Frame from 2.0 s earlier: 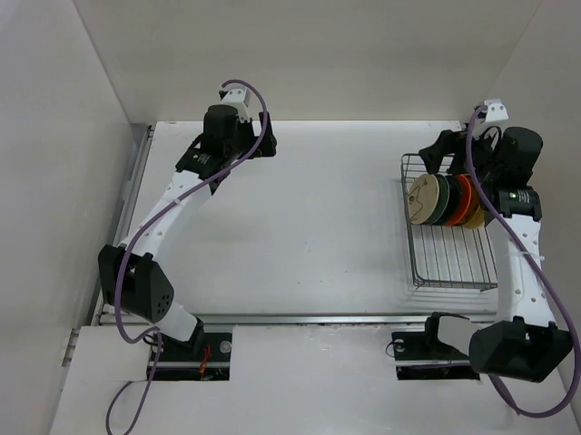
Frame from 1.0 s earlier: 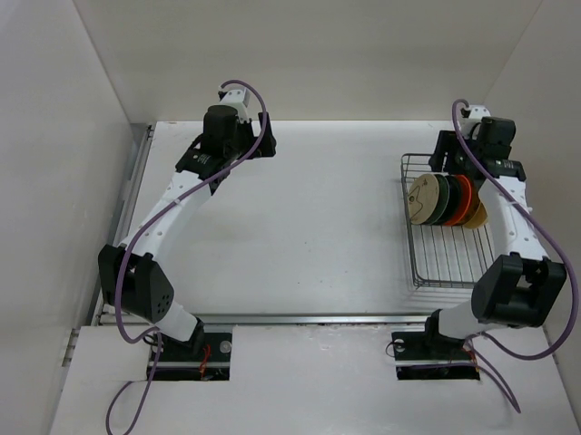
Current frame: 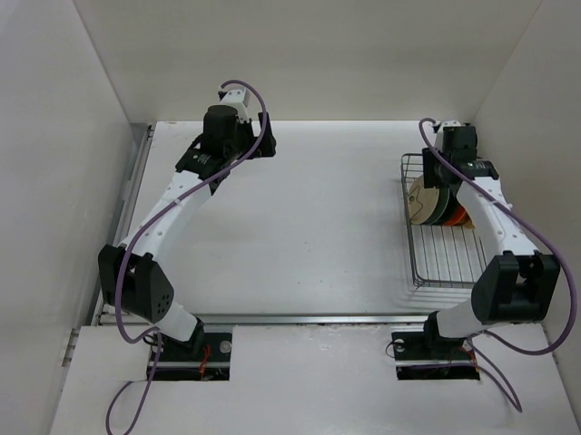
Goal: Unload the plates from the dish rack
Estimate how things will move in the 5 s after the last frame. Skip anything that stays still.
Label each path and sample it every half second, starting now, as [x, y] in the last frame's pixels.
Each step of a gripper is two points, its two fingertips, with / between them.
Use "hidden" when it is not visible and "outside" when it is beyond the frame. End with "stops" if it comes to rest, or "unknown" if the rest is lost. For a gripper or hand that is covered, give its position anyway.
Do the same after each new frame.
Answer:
cream plate with small motifs: [423, 199] [423, 199] [424, 199] [429, 193] [431, 162] [355, 202] [339, 205] [327, 207] stops
robot's left gripper: [242, 142]/[275, 141] [242, 142]/[275, 141] [242, 142]/[275, 141] [242, 142]/[275, 141] [247, 142]/[277, 142] [283, 153]/[302, 159] [294, 163]/[308, 171] [287, 158]/[304, 167] [274, 153]/[297, 160] [269, 152]/[296, 160] [268, 152]/[295, 160]
robot's right gripper: [431, 181]/[448, 179] [433, 188]/[445, 186] [439, 190]/[439, 190] [446, 181]/[446, 181] [454, 158]/[454, 158] [372, 188]/[372, 188] [353, 190]/[353, 190] [339, 188]/[339, 188] [339, 193]/[339, 193] [341, 195]/[342, 195] [339, 203]/[352, 199]

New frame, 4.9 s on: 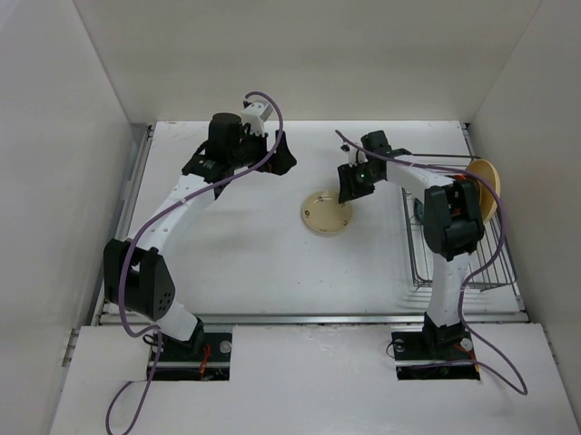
blue-green patterned plate: [431, 200] [431, 200] [431, 200] [431, 200] [431, 200] [432, 200] [446, 172] [395, 172] [341, 178] [319, 186] [317, 186]
robot's left gripper: [268, 153]/[296, 161] [268, 152]/[295, 160] [268, 153]/[295, 161] [267, 152]/[295, 160] [267, 152]/[295, 160] [267, 152]/[295, 160] [267, 152]/[295, 160] [284, 157]/[305, 168] [288, 161]/[307, 172] [293, 165]/[304, 172] [302, 172]/[303, 173]
robot's right gripper: [339, 202]/[349, 199] [359, 173]/[375, 166] [421, 163]/[441, 158] [440, 180]/[455, 177] [441, 193]/[451, 190] [448, 190]/[449, 190] [473, 167]/[473, 167] [422, 159]/[422, 159] [363, 161]/[363, 161] [336, 170]/[337, 170] [333, 167]/[334, 167]

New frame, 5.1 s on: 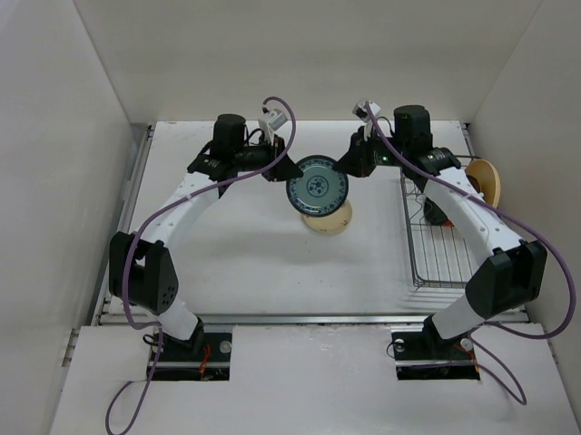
blue-green patterned plate: [317, 186] [298, 178] [276, 185] [279, 180] [294, 182] [306, 198] [315, 208] [317, 208] [322, 212] stops
robot's left gripper: [302, 171]/[303, 172] [278, 167]/[279, 167] [260, 178]/[261, 178] [261, 176]/[263, 176] [278, 171]/[280, 171] [293, 188]/[294, 189] [301, 198]/[303, 198] [303, 196]/[305, 196] [301, 197]/[307, 198] [291, 190]/[305, 193] [285, 145]/[310, 152]
robot's right gripper: [332, 167]/[335, 165] [351, 162]/[371, 154] [376, 150]/[400, 144] [378, 152]/[401, 146] [378, 152]/[401, 146] [378, 153]/[401, 147] [380, 153]/[403, 147] [380, 153]/[403, 148] [381, 153]/[404, 148] [400, 152]/[430, 146] [446, 166]/[472, 161]

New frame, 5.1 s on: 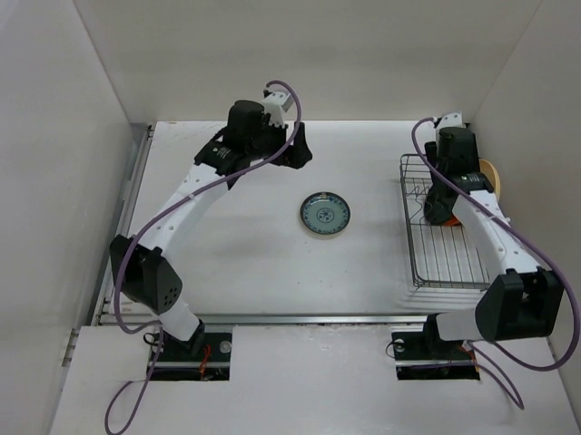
black plate: [442, 200] [442, 200] [442, 200] [446, 194] [433, 180] [386, 170] [335, 182] [329, 188] [320, 197] [319, 201] [321, 206]
robot's left gripper: [285, 147]/[310, 154] [279, 158]/[304, 161] [279, 158]/[303, 162] [279, 158]/[303, 162] [282, 158]/[306, 163] [308, 170]/[323, 178] [314, 179]/[321, 182] [318, 183]/[319, 184] [307, 197]/[309, 197] [307, 198]/[310, 198] [301, 197]/[314, 199]
robot's right gripper: [447, 167]/[471, 163] [453, 183]/[466, 180] [454, 194]/[463, 192] [460, 190]/[460, 190] [486, 165]/[486, 165] [401, 168]/[401, 168] [350, 169]/[350, 169] [341, 178]/[354, 166] [367, 166]/[386, 156] [370, 164]/[390, 154] [373, 163]/[393, 154]

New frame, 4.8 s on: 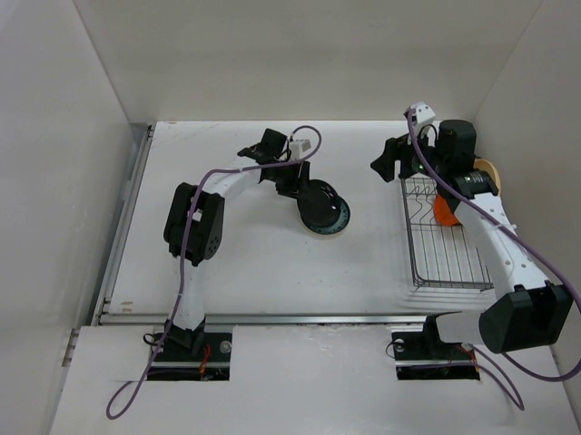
orange plate: [452, 201] [452, 201] [452, 201] [452, 201] [452, 201] hidden [406, 168] [364, 178] [337, 188] [327, 194] [320, 197]
robot's left gripper: [304, 198]/[312, 199] [295, 195]/[310, 197] [283, 178]/[306, 182] [280, 167]/[304, 171] [280, 167]/[305, 171] [280, 167]/[305, 172] [295, 174]/[317, 180] [314, 181]/[329, 188] [320, 186]/[323, 187] [318, 188]/[319, 189] [307, 198]/[309, 198]
robot's right gripper: [372, 163]/[391, 154] [395, 159]/[420, 153] [442, 176]/[466, 172] [456, 189]/[473, 186] [469, 197]/[473, 196] [476, 191]/[476, 191] [476, 162]/[476, 162] [378, 175]/[378, 175] [352, 178]/[352, 178] [347, 188]/[362, 174] [362, 177]/[382, 165]

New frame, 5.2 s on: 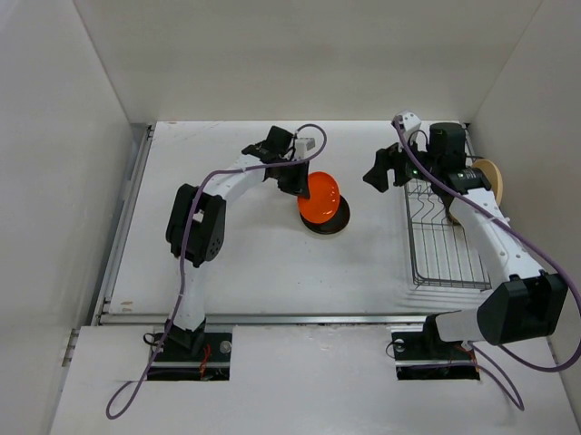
orange plate: [319, 198] [320, 204] [325, 210] stops
mustard patterned plate with dark rim: [463, 200] [463, 200] [463, 200] [463, 200] [463, 200] [463, 200] [463, 200] [463, 200] [467, 195] [459, 184] [403, 173]
robot's left gripper: [307, 196]/[309, 197] [301, 198]/[309, 200] [293, 196]/[311, 200] [285, 173]/[309, 179] [274, 150]/[302, 156] [275, 158]/[303, 164] [275, 158]/[303, 164] [275, 158]/[302, 163] [276, 160]/[303, 165] [277, 160]/[304, 165] [300, 168]/[319, 175]
robot's right gripper: [364, 177]/[384, 164] [365, 176]/[384, 164] [380, 168]/[405, 157] [428, 169]/[461, 163] [442, 172]/[472, 168] [457, 189]/[478, 187] [474, 198]/[495, 198] [476, 203]/[489, 204] [484, 201]/[484, 201] [498, 186]/[498, 186] [436, 169]/[436, 169]

